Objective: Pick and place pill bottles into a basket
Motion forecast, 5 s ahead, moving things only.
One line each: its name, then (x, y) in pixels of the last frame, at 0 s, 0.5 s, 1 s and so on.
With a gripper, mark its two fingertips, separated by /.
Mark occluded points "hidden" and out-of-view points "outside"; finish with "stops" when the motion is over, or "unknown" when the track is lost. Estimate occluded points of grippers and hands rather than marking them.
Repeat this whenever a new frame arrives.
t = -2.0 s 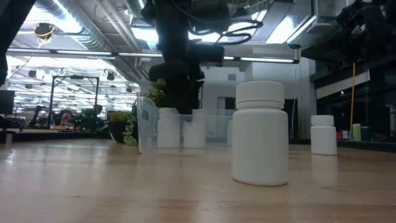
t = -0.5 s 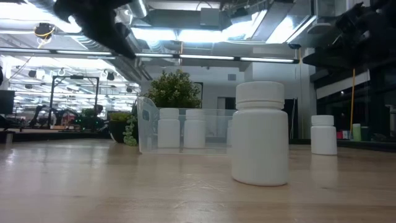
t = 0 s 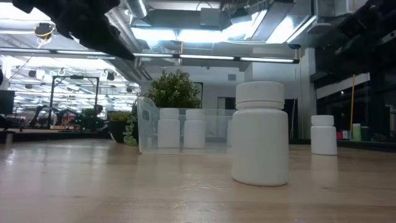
white pill bottle: (324, 135) (324, 135) (324, 135) (324, 135) (324, 135) (324, 135) (323, 135) (323, 135) (322, 135) (305, 125) (279, 101)
robot's left gripper: (135, 59)/(134, 59) (139, 67)/(139, 67) (125, 65)/(125, 65) (116, 68)/(116, 68) stops
robot's right gripper: (319, 69)/(319, 69) (313, 71)/(313, 71) (314, 66)/(314, 66) (324, 75)/(324, 76) (348, 99)/(348, 99) (350, 98)/(345, 103) (347, 115)/(338, 118) (329, 127)/(325, 127) (321, 129)/(318, 129) (309, 121)/(308, 122) (279, 92)/(280, 92)

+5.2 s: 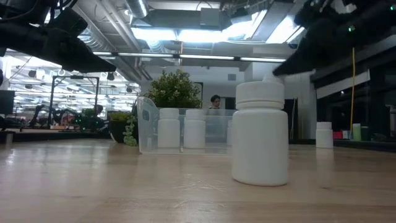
white pill bottle: (268, 89) (263, 59) (253, 50) (242, 55) (232, 81) (223, 109) (220, 122) (216, 124) (213, 122) (213, 123) (213, 127)
robot's right gripper: (273, 74)/(273, 76) (266, 47)/(266, 51) (255, 35)/(252, 40) (244, 39)/(241, 45) (229, 68)/(226, 72) (221, 100)/(219, 101) (217, 116)/(215, 116) (213, 115)/(211, 114) (212, 112)/(209, 113) (212, 113)/(209, 114) (212, 119)/(210, 120)

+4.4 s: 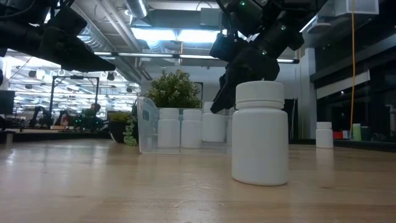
robot's right gripper: (212, 112)/(209, 113) (212, 119)/(210, 119) (212, 119)/(209, 119) (211, 118)/(208, 118) (210, 118)/(209, 118) (210, 118)/(208, 118) (208, 114)/(206, 114) (203, 98)/(201, 99) (228, 57)/(227, 61) (257, 77)/(257, 82) (270, 88)/(276, 90)

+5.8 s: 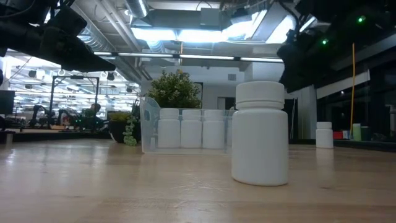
white pill bottle: (324, 135) (324, 135) (324, 135) (324, 135) (324, 135) (324, 135) (324, 135) (324, 135) (324, 135) (309, 133) (290, 129)
robot's right gripper: (275, 92)/(286, 94) (299, 101)/(314, 101) (311, 106)/(329, 105) (313, 107)/(331, 106) (315, 115)/(333, 114) (313, 124)/(331, 123) (313, 123)/(331, 123) (312, 127)/(330, 126) (316, 127)/(327, 127) (304, 126)/(313, 126) (284, 121)/(291, 122)

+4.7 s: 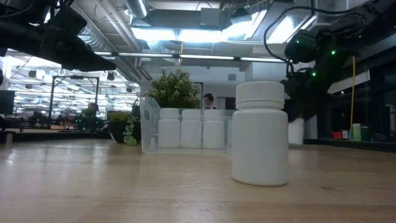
white pill bottle: (296, 131) (286, 124) (276, 104) (259, 70) (250, 62) (242, 55) (236, 60) (237, 86) (240, 106) (237, 115) (235, 124)
robot's right gripper: (288, 122)/(296, 124) (275, 115)/(280, 117) (262, 98)/(265, 100) (258, 61)/(257, 65) (254, 45)/(252, 51) (247, 32)/(242, 39) (237, 44)/(232, 50) (235, 73)/(231, 76) (237, 91)/(234, 92) (233, 96)/(231, 97) (231, 110)/(230, 110)

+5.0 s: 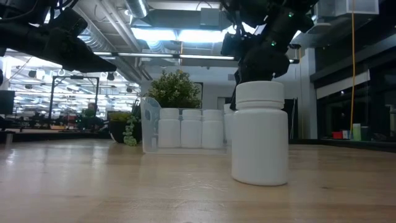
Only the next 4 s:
robot's right gripper: (231, 110)/(230, 110) (229, 110)/(228, 110) (228, 113)/(227, 113) (229, 116)/(227, 116) (228, 116)/(227, 115) (228, 116)/(227, 115) (228, 115)/(226, 115) (228, 86)/(226, 88) (244, 56)/(244, 57)

